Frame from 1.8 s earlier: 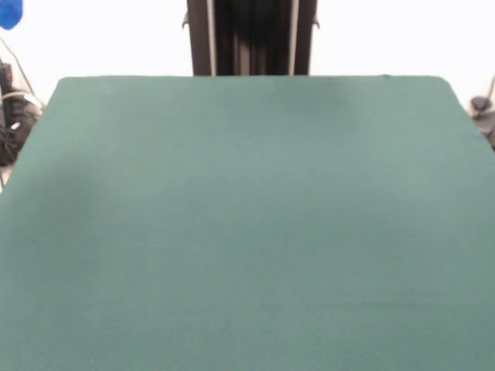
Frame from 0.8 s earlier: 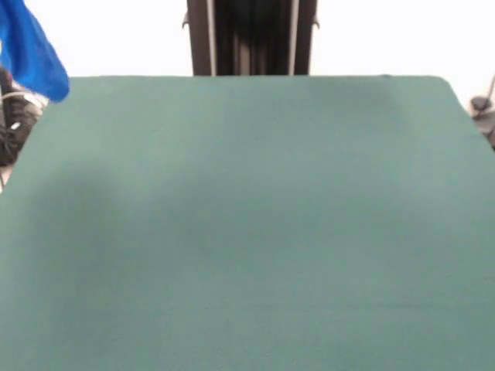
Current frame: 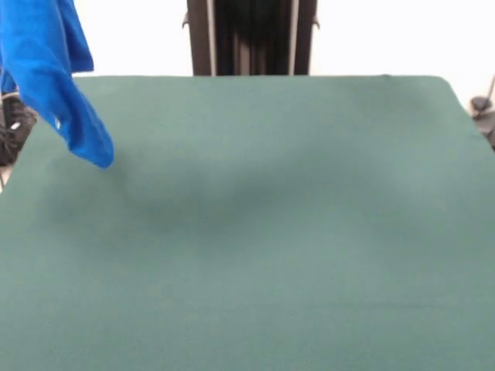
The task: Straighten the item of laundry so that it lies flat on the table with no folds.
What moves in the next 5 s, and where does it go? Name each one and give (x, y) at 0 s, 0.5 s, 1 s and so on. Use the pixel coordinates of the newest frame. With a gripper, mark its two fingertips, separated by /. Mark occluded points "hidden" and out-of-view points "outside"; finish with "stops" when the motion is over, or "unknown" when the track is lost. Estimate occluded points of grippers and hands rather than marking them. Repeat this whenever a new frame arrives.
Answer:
blue printed T-shirt: (46, 62) (52, 75) (39, 78) (20, 83) (10, 93) (31, 93) (54, 97) (83, 101) (104, 106) (124, 112) (149, 110)
red and black robot gripper: outside outside outside outside outside outside (47, 1)/(49, 0) (90, 18)/(92, 15) (129, 31)/(131, 27) (165, 43)/(166, 39) (197, 44)/(199, 40)

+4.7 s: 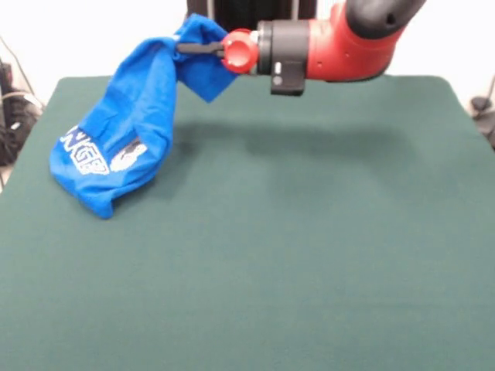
blue printed T-shirt: (131, 114) (161, 107) (190, 98) (217, 97) (249, 96) (276, 98) (302, 98) (313, 96) (315, 88) (319, 68) (303, 81)
red and black robot gripper: (177, 49)/(179, 45) (210, 41)/(212, 37) (241, 38)/(242, 34) (271, 40)/(272, 37) (306, 47)/(308, 43) (338, 64)/(339, 60) (374, 67)/(374, 63) (389, 63)/(389, 60) (384, 42)/(384, 38) outside outside

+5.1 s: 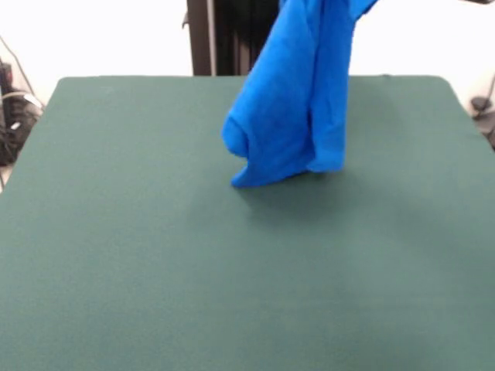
blue printed T-shirt: (299, 85) (345, 76) (360, 82) (363, 47) (283, 22) hidden (5, 153) hidden hidden hidden hidden

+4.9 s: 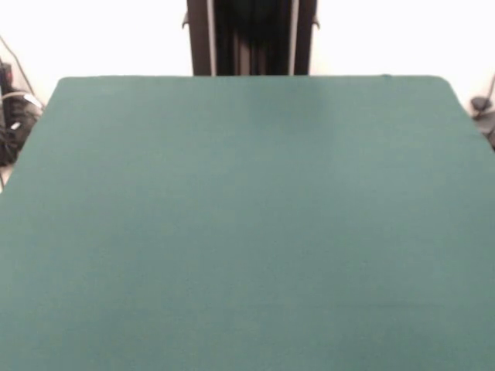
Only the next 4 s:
red and black robot gripper: outside outside outside outside outside outside outside (156, 2)/(159, 0) (160, 33)/(164, 29)

